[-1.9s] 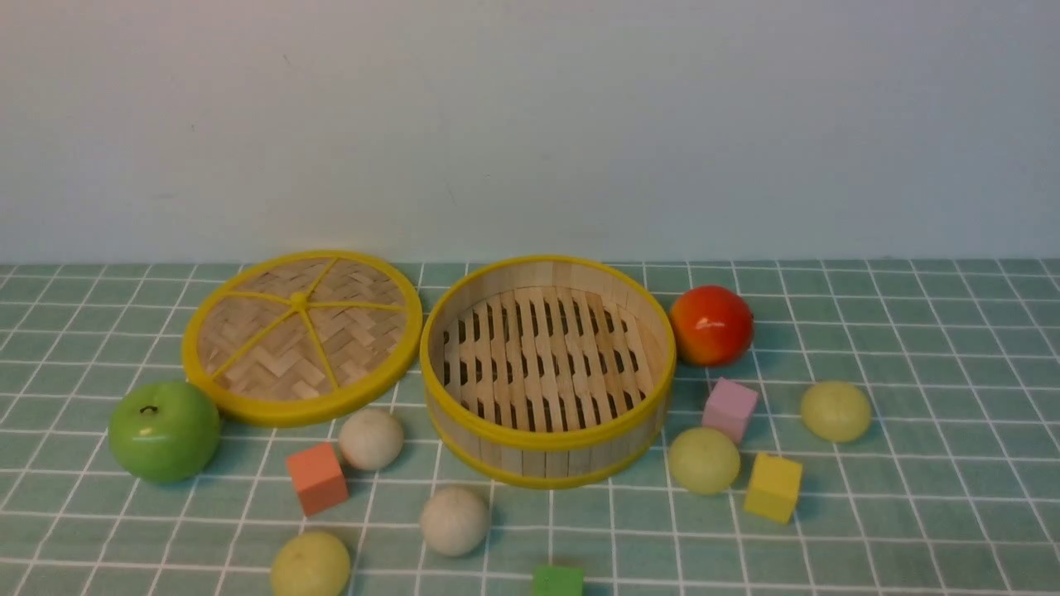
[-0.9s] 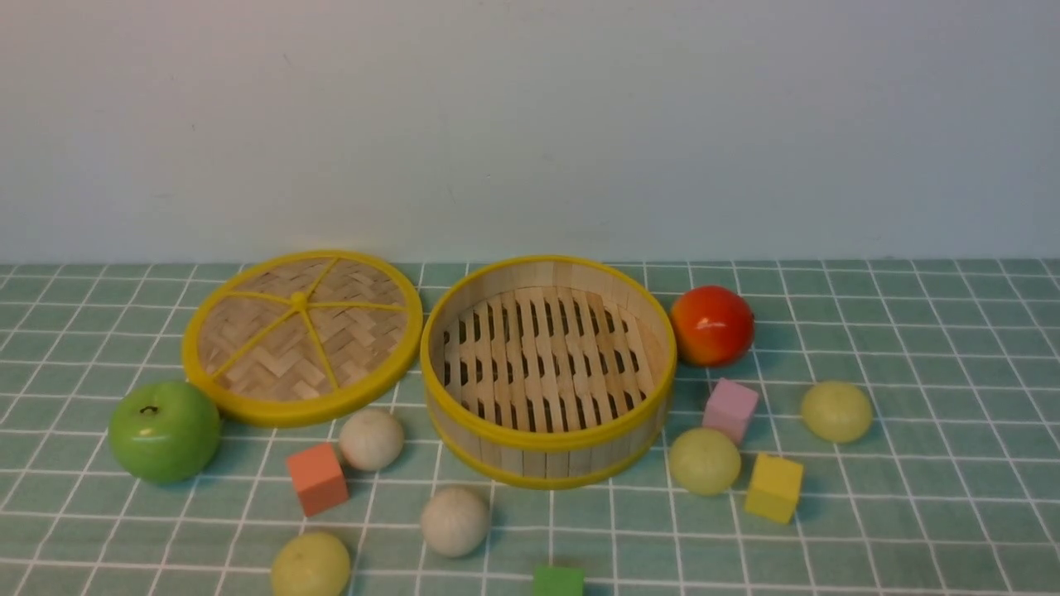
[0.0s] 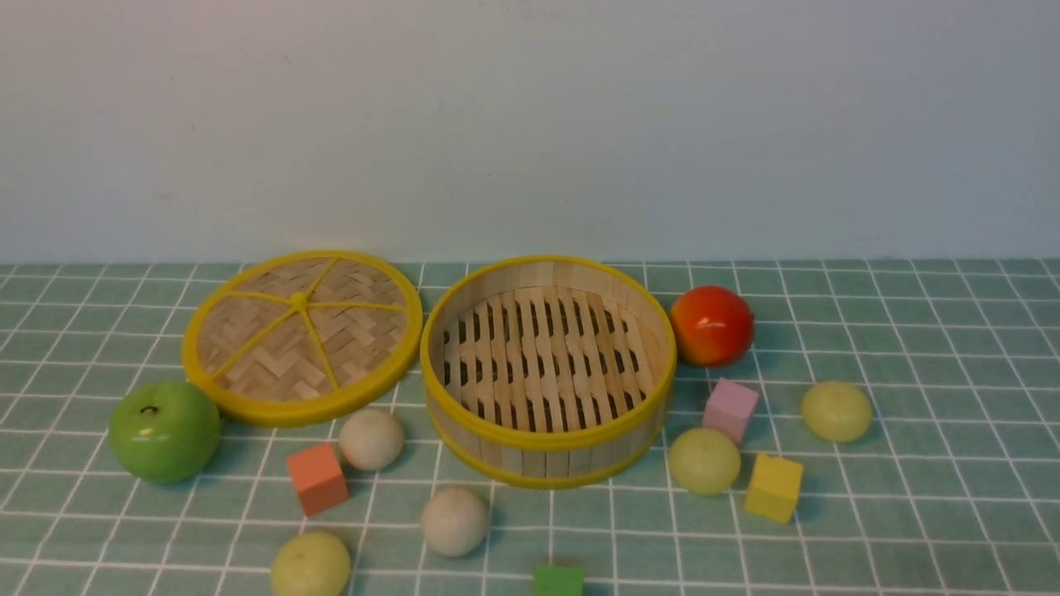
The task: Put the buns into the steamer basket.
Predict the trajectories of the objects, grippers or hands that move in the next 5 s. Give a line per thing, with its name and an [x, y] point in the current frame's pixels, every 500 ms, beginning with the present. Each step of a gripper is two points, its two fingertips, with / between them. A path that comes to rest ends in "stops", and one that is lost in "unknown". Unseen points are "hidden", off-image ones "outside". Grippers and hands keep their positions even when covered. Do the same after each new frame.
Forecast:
yellow bun: [311, 568] [311, 568] [311, 568] [311, 568] [311, 568] [311, 570] [312, 571] [325, 535] [417, 372] [481, 384] [509, 397]
robot's left gripper: outside [13, 399]/[53, 376] [266, 487]/[303, 481] [272, 517]/[312, 519] [291, 556]/[329, 557] [285, 546]/[323, 547] [293, 561]/[326, 562] [314, 559]/[314, 559] [399, 364]/[399, 364] [510, 379]/[511, 379] [468, 369]/[519, 370]

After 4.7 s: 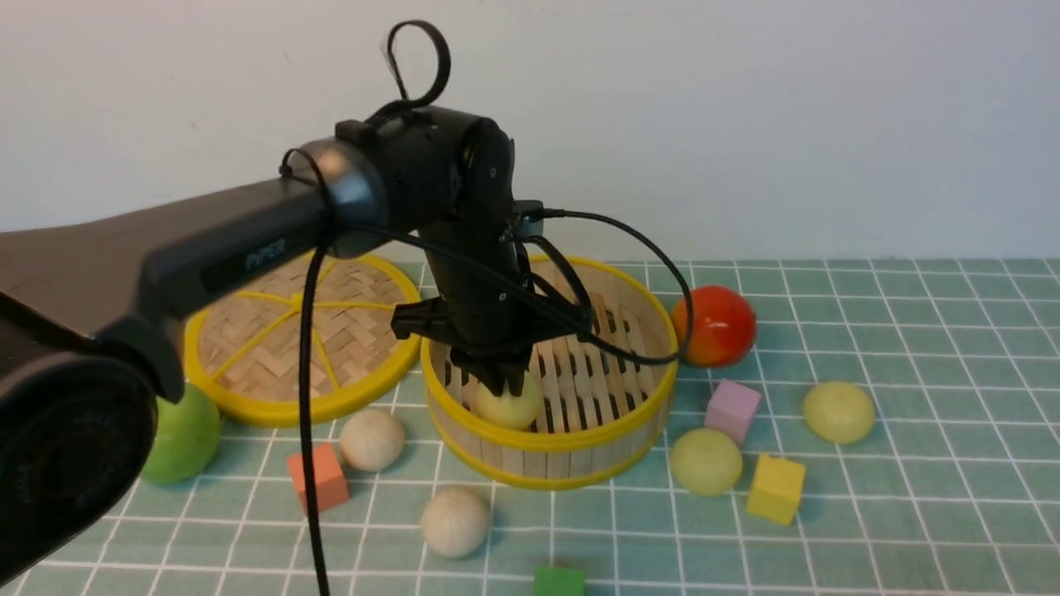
white bun: [371, 439] [371, 439] [371, 439] [371, 439] [385, 422] [420, 381] [455, 339] [478, 327] [494, 333] stops
robot's left gripper: [507, 387]/[518, 387] [395, 289]/[453, 293] [274, 442]/[313, 438] [338, 417]/[372, 415] [356, 431]/[387, 430] [370, 436]/[370, 436] [389, 305]/[389, 305] [497, 308]/[498, 308] [461, 323]/[499, 319] [387, 413]/[458, 418] [432, 507]/[457, 513]

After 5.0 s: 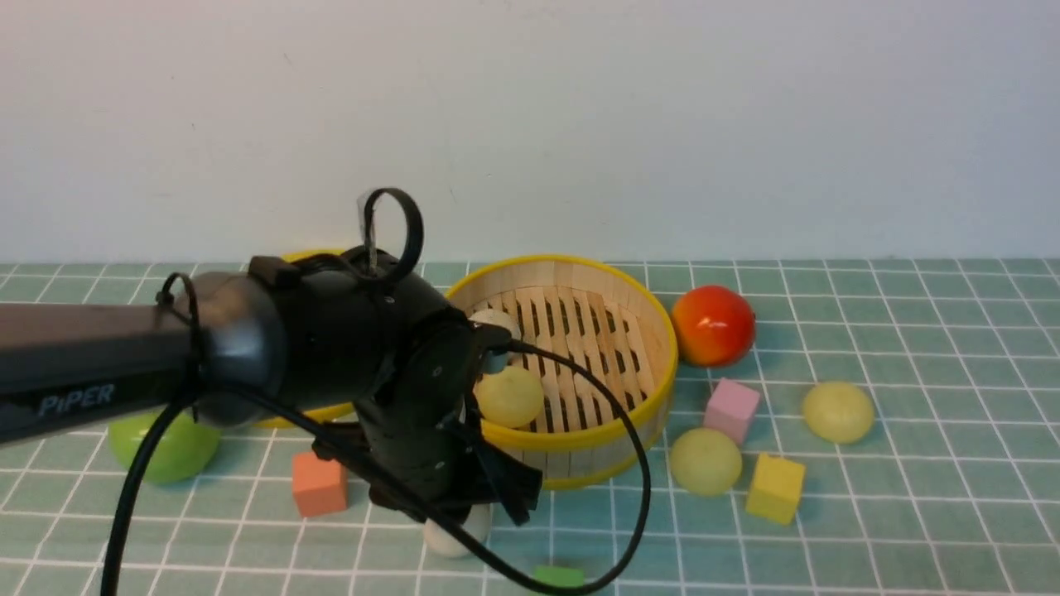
white bun: [455, 520] [454, 524] [456, 529] [536, 443] [608, 379] [605, 392] stops
robot's left gripper: [432, 507]/[457, 513] [447, 488]/[473, 493] [458, 514]/[471, 516] [563, 355]/[564, 355] [604, 376]/[611, 377] [532, 310]/[596, 323] [167, 216]/[167, 216] [59, 495]/[59, 495] [58, 493]/[58, 493] [54, 466]/[54, 466] outside

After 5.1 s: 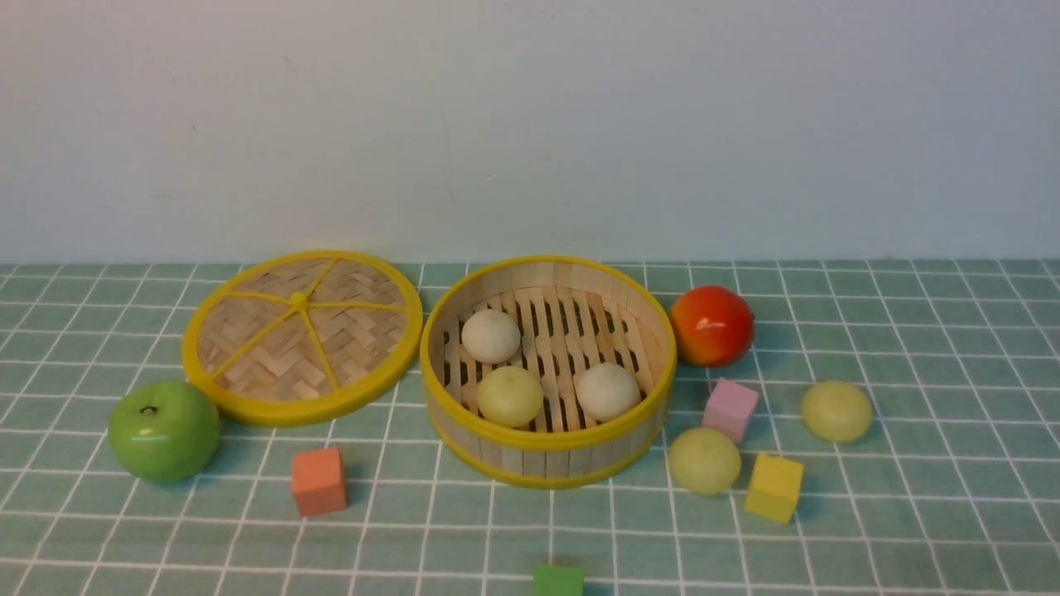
yellow bun: [836, 412] [836, 412] [836, 412] [836, 412] [836, 412] [836, 412] [836, 412] [836, 412] [790, 381] [712, 330] [635, 278]
robot's right gripper: outside outside outside outside outside [969, 481]/[1008, 487] [828, 393]/[859, 395] [828, 375]/[859, 377] [820, 402]/[850, 404] [840, 386]/[842, 386] [646, 219]/[648, 220]

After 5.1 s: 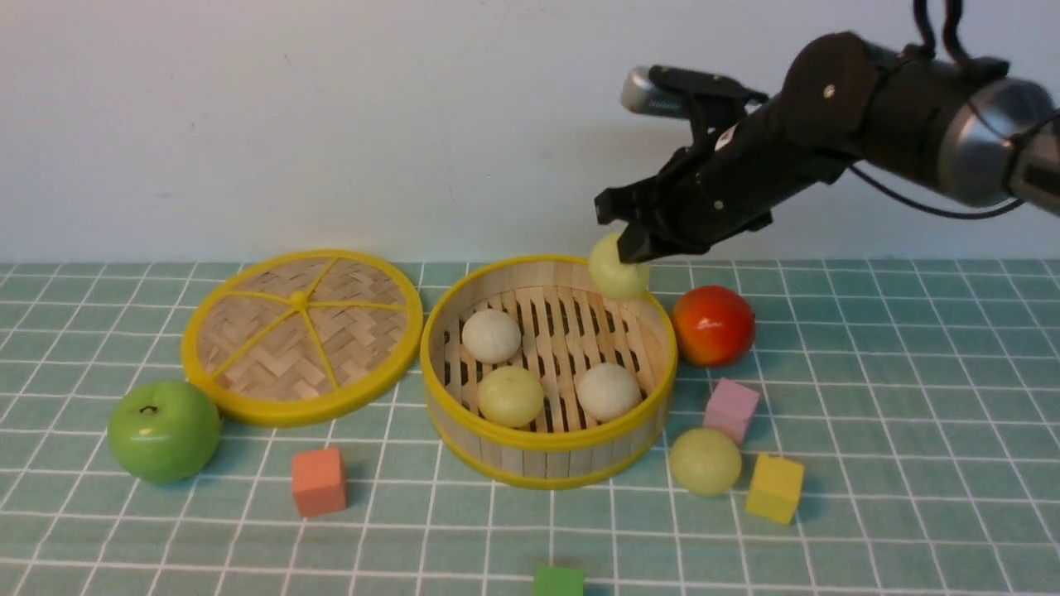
yellow bun: [619, 268] [618, 318] [609, 329] stops
yellow bun: [704, 460] [704, 460] [704, 460] [704, 460] [704, 460] [705, 462] [706, 453] [685, 367] [636, 276] [563, 291] [557, 295]
robot's right gripper: [628, 248]/[630, 248] [622, 312]/[624, 312] [627, 319]/[648, 318] [686, 358]/[723, 355] [693, 436]/[720, 433] [689, 461]/[711, 459] [703, 446]/[705, 446] [709, 392]/[711, 391] [634, 250]/[637, 250] [567, 274]/[568, 274] [555, 286]/[566, 287]

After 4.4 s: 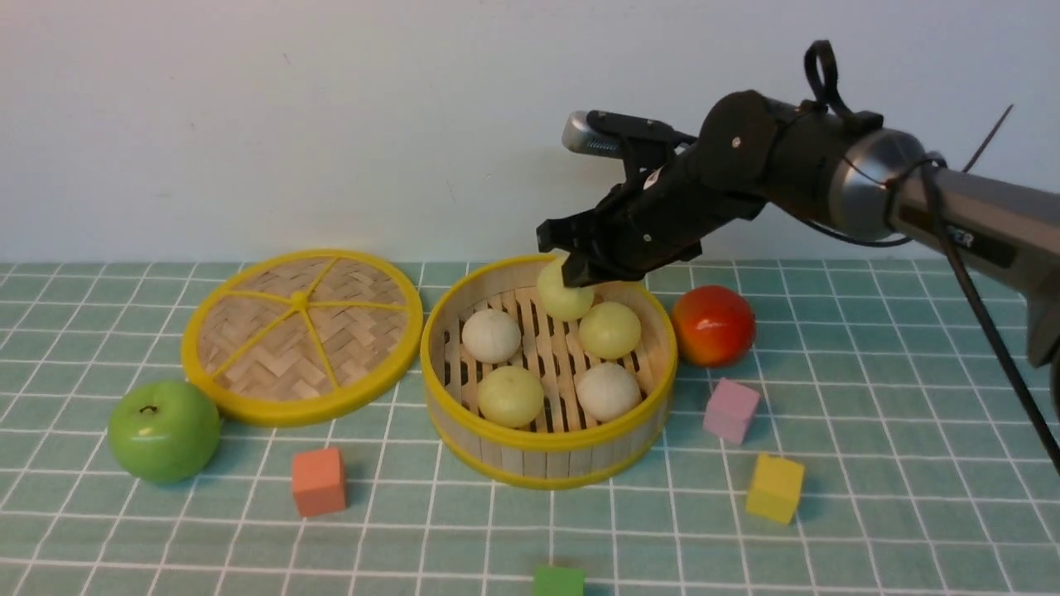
robot's right gripper: [570, 274]/[572, 274] [557, 285]/[564, 286] [562, 258]/[607, 259] [773, 228]/[773, 228] outside outside outside stops

